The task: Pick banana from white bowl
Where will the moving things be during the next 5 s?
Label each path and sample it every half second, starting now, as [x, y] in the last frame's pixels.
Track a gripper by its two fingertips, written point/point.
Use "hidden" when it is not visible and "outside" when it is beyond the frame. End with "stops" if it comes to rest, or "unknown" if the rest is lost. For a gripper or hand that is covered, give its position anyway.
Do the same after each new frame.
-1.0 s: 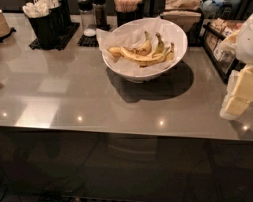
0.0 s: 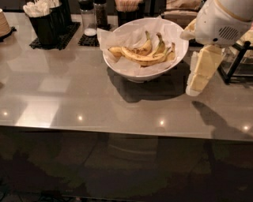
robot gripper: [192, 94]/[182, 36] [186, 92]/[178, 36] [180, 90]/[175, 35] [167, 83]/[163, 36] [164, 80]/[162, 41] [149, 70]/[145, 34] [133, 62]/[128, 29] [122, 57]/[116, 28] [119, 59]/[114, 34] [130, 61]/[126, 42] [140, 66]/[136, 47]

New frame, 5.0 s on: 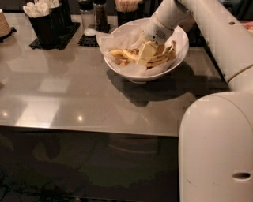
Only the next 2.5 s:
spotted yellow banana: [144, 57] [144, 59] [142, 61] [145, 55] [148, 48] [150, 44]
robot gripper: [140, 66]/[136, 47] [142, 68]/[142, 51] [140, 70]/[141, 56] [146, 65]/[146, 50] [151, 60]/[152, 44] [155, 56]/[155, 40]

